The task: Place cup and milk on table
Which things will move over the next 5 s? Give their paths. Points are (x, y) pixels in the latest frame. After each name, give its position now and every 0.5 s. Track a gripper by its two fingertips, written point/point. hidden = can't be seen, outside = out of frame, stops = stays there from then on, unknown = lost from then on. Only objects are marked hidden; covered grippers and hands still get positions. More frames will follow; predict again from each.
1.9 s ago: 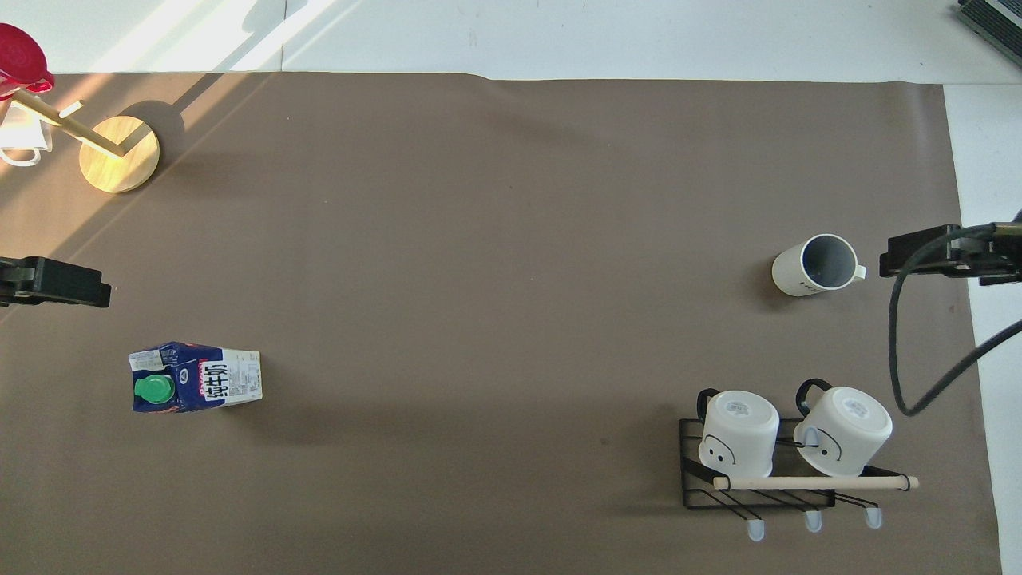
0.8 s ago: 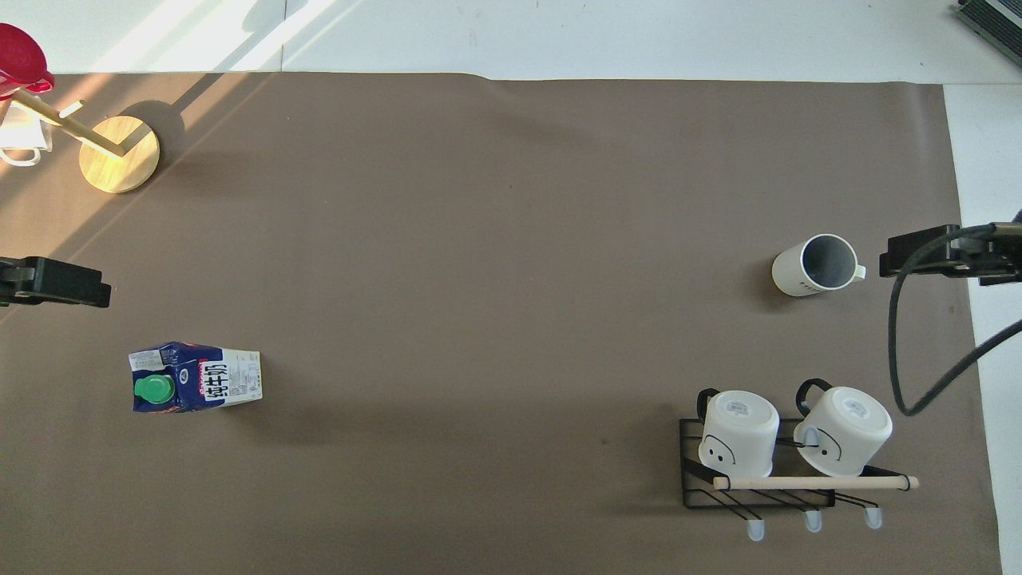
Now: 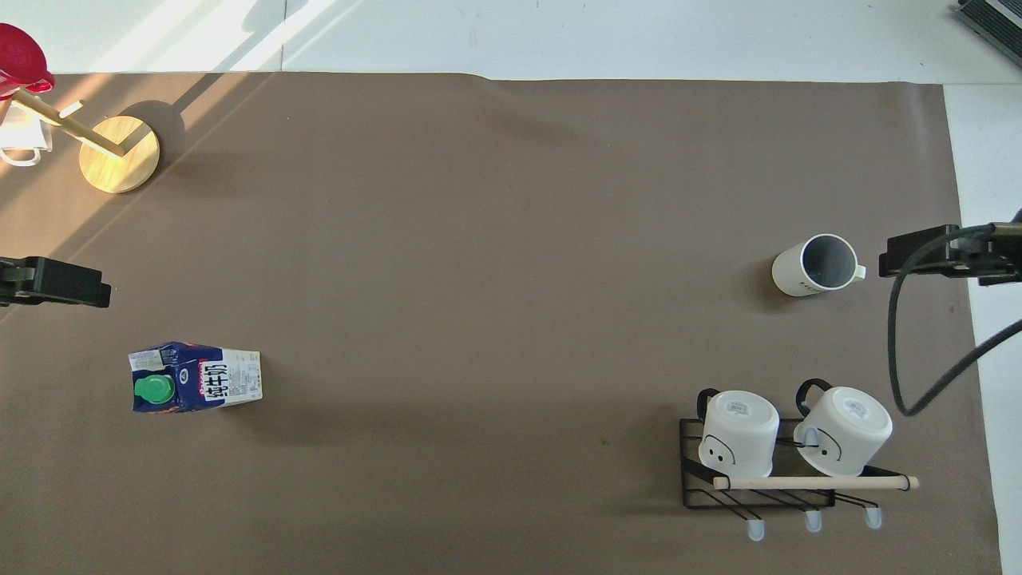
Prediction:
white cup with dark interior: (816, 265) (816, 265) (816, 265) (816, 265) (816, 265) (816, 265) (816, 265) (815, 265) (813, 264) (789, 249) (700, 229)
robot's left gripper: (98, 295)/(5, 296) (98, 295)/(5, 296) (96, 296)/(3, 297) (96, 296)/(3, 297) (103, 299)/(10, 299) (135, 385)/(49, 385) (157, 399)/(76, 400) (158, 383)/(77, 383) (165, 379)/(85, 377) (165, 378)/(85, 377) (171, 376)/(93, 376)
robot's right gripper: (983, 273)/(887, 265) (983, 273)/(887, 265) (982, 273)/(887, 265) (982, 273)/(886, 265) (959, 268)/(873, 257) (927, 280)/(854, 266) (884, 286)/(824, 268) (868, 287)/(813, 266) (855, 284)/(817, 268) (826, 261)/(824, 260) (737, 237)/(735, 236)

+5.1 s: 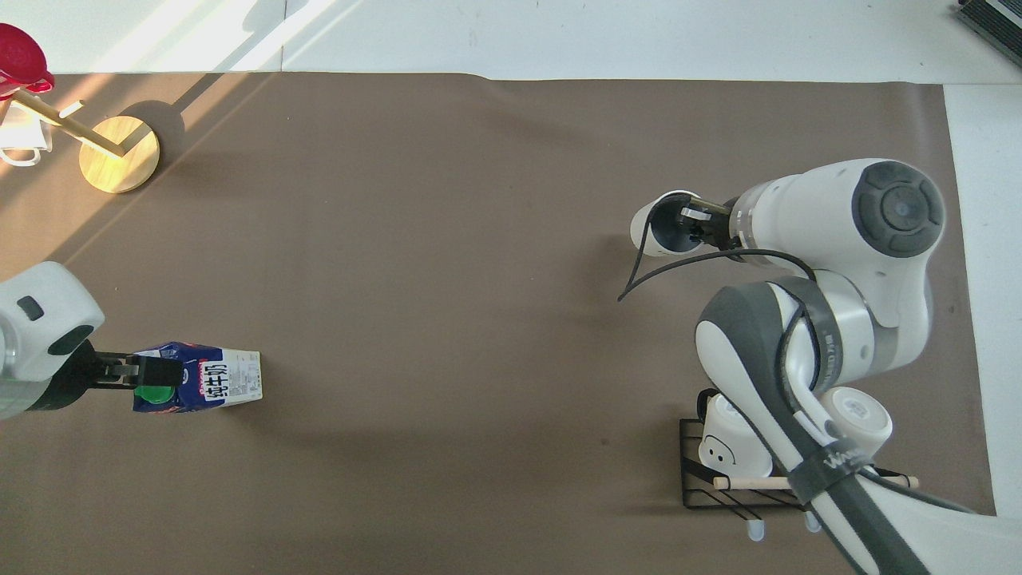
white cup with dark interior: (669, 224) (604, 243) (521, 296) (495, 318) stops
blue milk carton with green cap: (195, 377) (195, 377) (195, 377) (195, 377) (195, 377) (196, 375) (222, 367) (272, 354) (341, 342) (382, 337) (393, 333)
robot's left gripper: (173, 373)/(96, 373) (182, 376)/(108, 377) (192, 375)/(121, 376) (195, 372)/(124, 373) (198, 370)/(131, 371) (185, 368)/(153, 369) (179, 358)/(150, 359) (249, 345)/(220, 349) (343, 334)/(314, 338) (382, 328)/(355, 333) (393, 323)/(366, 329)
robot's right gripper: (701, 236)/(699, 234) (601, 269)/(599, 268) (538, 315)/(535, 314) (523, 331)/(516, 328) (550, 330)/(502, 303) (664, 269)/(606, 231) (837, 253)/(768, 219) (918, 255)/(838, 230) (964, 265)/(872, 244) (972, 269)/(878, 254) (972, 269)/(878, 254)

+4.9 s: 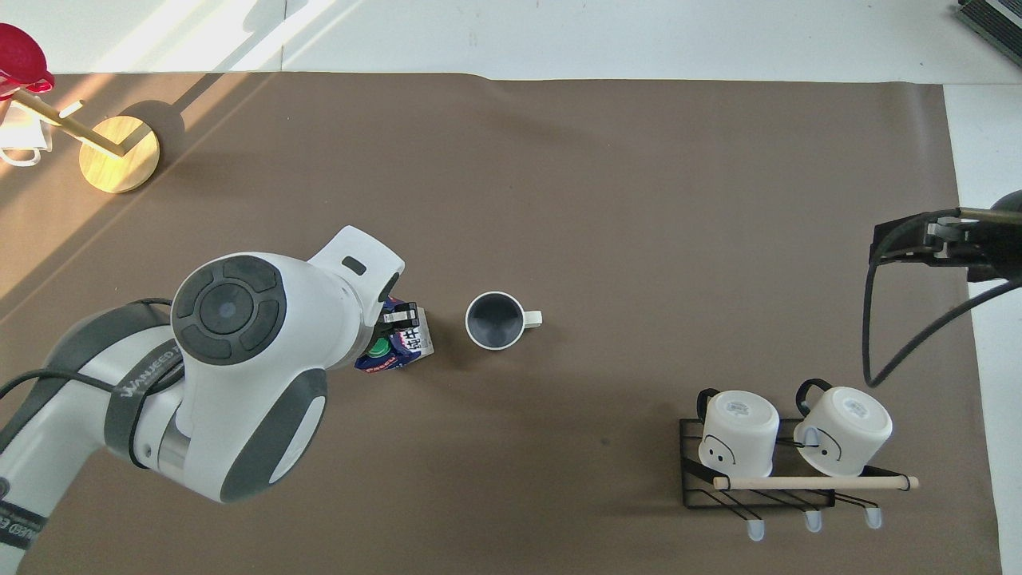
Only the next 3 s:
robot's left gripper: (389, 323)/(362, 329) (410, 324)/(366, 332) (410, 326)/(338, 338) (284, 332)/(198, 335) (153, 336)/(55, 339) (84, 336)/outside (86, 335)/outside

